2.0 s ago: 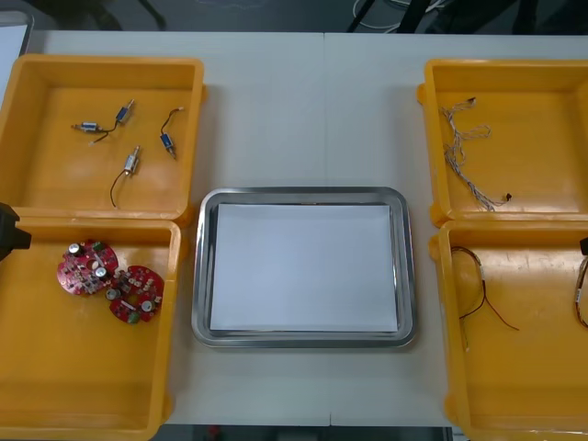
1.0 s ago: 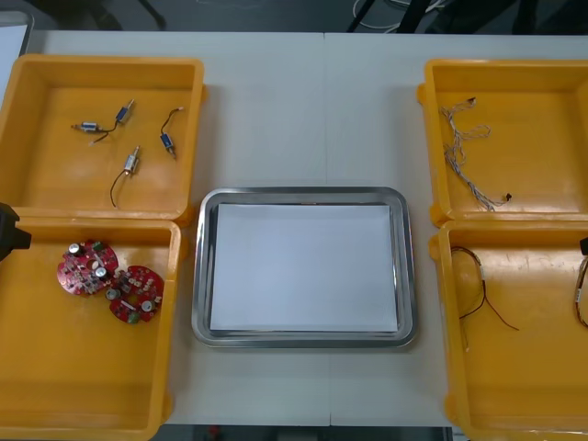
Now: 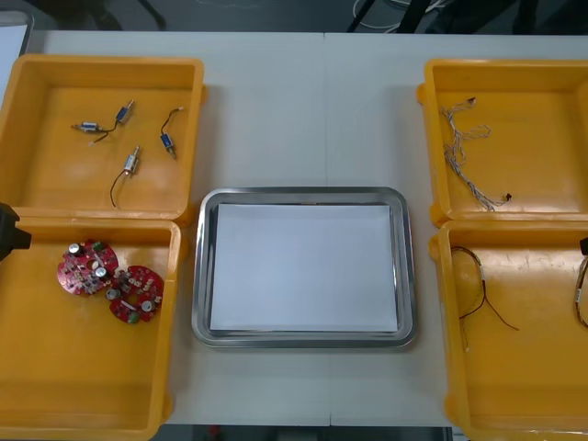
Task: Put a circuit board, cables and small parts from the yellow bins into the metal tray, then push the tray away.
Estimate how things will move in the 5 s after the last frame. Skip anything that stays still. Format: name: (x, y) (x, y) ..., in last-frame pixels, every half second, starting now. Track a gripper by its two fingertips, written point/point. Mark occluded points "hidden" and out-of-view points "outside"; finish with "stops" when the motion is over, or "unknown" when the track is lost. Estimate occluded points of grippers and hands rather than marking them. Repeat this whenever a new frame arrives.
robot's left gripper: (25, 243)/outside (25, 243)/outside (25, 243)/outside (25, 243)/outside (26, 251)/outside (37, 255)/outside (63, 252)/(28, 250) (77, 253)/(44, 251) (90, 258)/(58, 255) (104, 266)/(73, 263) (110, 271)/(80, 269)
robot's right gripper: (582, 249)/outside (582, 249)/outside (582, 249)/outside (582, 249)/outside (582, 249)/outside (582, 250)/outside (584, 281)/outside (581, 285)/outside (573, 293)/outside (569, 295)/outside (565, 301)/outside

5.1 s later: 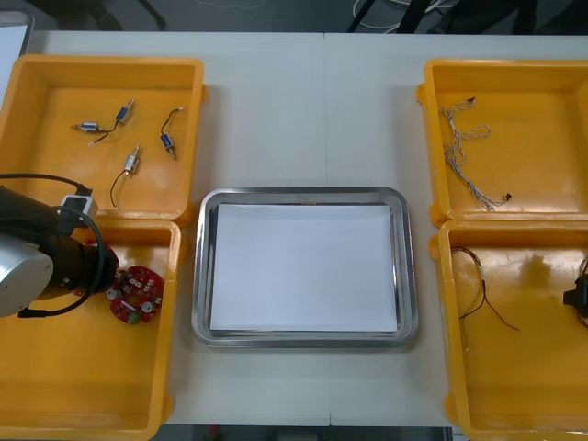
round red circuit board: (87, 267) (87, 267) (87, 268) (81, 270) (63, 294) (56, 319) (57, 327) stops
red, black and yellow cable: (583, 292) (583, 292) (583, 292) (583, 292) (583, 290) hidden hidden (586, 253) (559, 255) (514, 259) (474, 263)
robot's left gripper: (111, 272)/(81, 270) (107, 271)/(87, 270) (101, 271)/(93, 270) (100, 269)/(92, 269) (75, 290)/(67, 290) (72, 328)/(63, 328) (72, 329)/(64, 329) (75, 327)/(67, 327) (88, 326)/(57, 325) (77, 334)/(45, 332) (47, 322)/(12, 319)
robot's right gripper: (565, 299)/outside (560, 294)/outside (559, 293)/outside (557, 291)/(586, 298) (563, 291)/(577, 294) (573, 295)/(574, 295) outside outside (577, 274)/(578, 274) (513, 274)/(513, 273) (478, 276)/(479, 275)

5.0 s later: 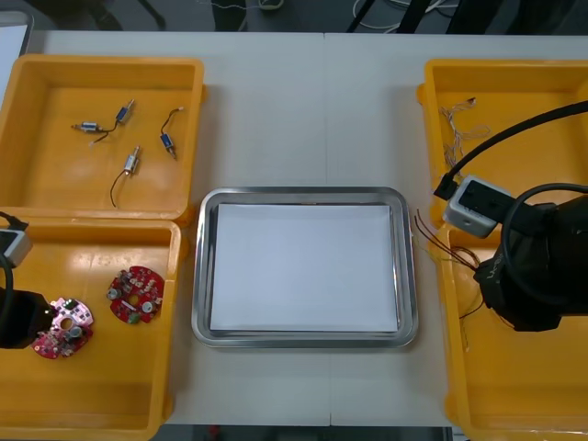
red, black and yellow cable: (474, 263) (461, 264) (464, 264) (466, 265) (469, 267) stops
robot's left gripper: (47, 322)/(12, 319) (46, 307)/(12, 300) (40, 302)/(15, 286) (58, 292)/(37, 275) (66, 299)/(46, 279) (77, 301)/(59, 282) (81, 309)/(63, 289) (82, 310)/(64, 290) (77, 299)/(75, 297) (78, 299)/(77, 297) (51, 284)/(49, 282)
robot's right gripper: (478, 276)/(479, 275) (466, 275)/(466, 274) (468, 275)/(468, 274) (471, 278)/(471, 277) (474, 279)/(474, 278) stops

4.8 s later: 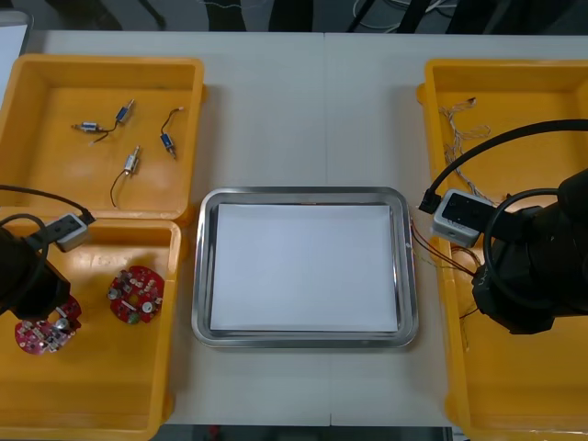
round red circuit board: (48, 323) (71, 311) (95, 300) (185, 294) (235, 297) stops
red, black and yellow cable: (470, 268) (470, 268) (470, 268) (470, 268) (470, 268) (470, 268) (470, 268) (470, 268) (465, 269) (439, 276) (402, 285)
robot's left gripper: (64, 293)/(62, 291) (46, 282)/(44, 280) (101, 264)/(98, 263) (180, 263)/(176, 262) (230, 267)/(226, 266) (233, 273)/(230, 273) (235, 271)/(232, 271) (242, 271)/(225, 268) (249, 272)/(220, 269) (237, 249)/(204, 250) (168, 213)/(133, 218)
robot's right gripper: (477, 280)/(477, 279) (477, 280)/(478, 279) (478, 280)/(478, 279) (478, 280)/(478, 279) (478, 280)/(478, 279) (478, 280)/(478, 279) (478, 280)/(478, 279) (478, 280)/(478, 279) (478, 280)/(478, 279) (463, 283)/(463, 283) (411, 293)/(411, 292)

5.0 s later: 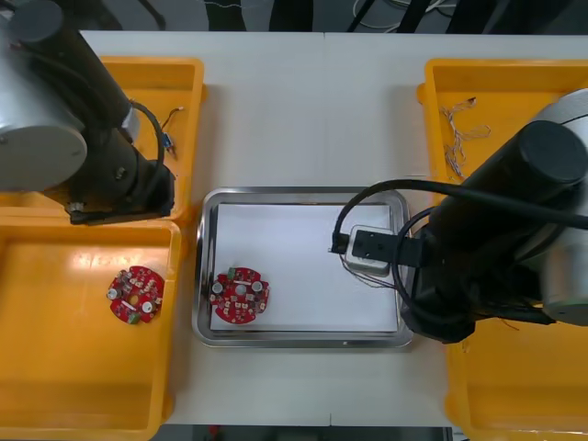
red, black and yellow cable: (402, 285) (363, 288) (349, 293) hidden hidden hidden hidden hidden (343, 298) stops
small silver solenoid with wire: hidden (128, 170) (128, 170) (128, 170) (128, 170) (127, 170) (122, 170) (117, 171) (109, 164) (141, 165) (177, 188)
robot's left gripper: (168, 213)/(133, 218) (123, 189)/(91, 188) (107, 166)/(75, 167) (114, 150)/(86, 149) (143, 155)/(115, 156) (142, 164)/(115, 164) (135, 167)/(127, 167) (133, 169)/(125, 169) (120, 159)/(112, 158) (152, 158)/(143, 158) (187, 182)/(178, 182)
robot's right gripper: (411, 293)/(411, 292) (370, 294)/(370, 294) (359, 294)/(359, 293) (349, 297)/(350, 297) (346, 307)/(348, 301) (342, 309)/(350, 280) (354, 286)/(366, 257) (355, 236)/(372, 206) (412, 172)/(434, 150) (489, 119)/(520, 104) (530, 132)/(563, 120)

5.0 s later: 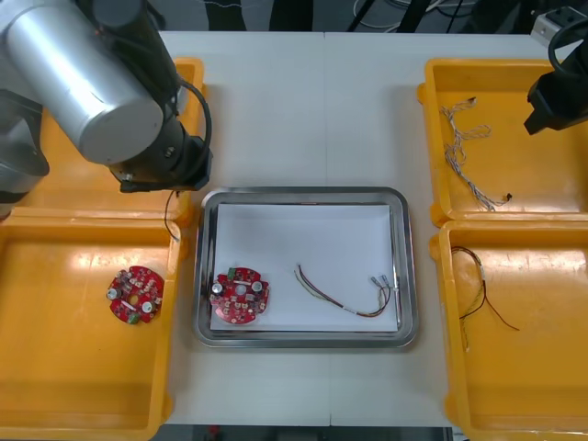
small silver solenoid with wire: (177, 188) (224, 211) (239, 226) (242, 231) stops
robot's left gripper: (187, 182)/(178, 182) (231, 200)/(223, 201) (246, 218)/(238, 220) (248, 227)/(239, 228) (258, 226)/(229, 229) (251, 217)/(221, 222) (220, 187)/(189, 196) (171, 152)/(141, 167) (151, 132)/(124, 147) (145, 118)/(122, 134) (168, 127)/(145, 142)
robot's right gripper: (530, 132)/(563, 120) (540, 149)/(573, 141) (541, 149)/(572, 144) (529, 154)/(559, 152) (521, 152)/(551, 150) (508, 172)/(537, 172) (502, 184)/(530, 186) (499, 188)/(526, 190) (495, 196)/(519, 198) (507, 197)/(507, 197) (516, 186)/(517, 186)

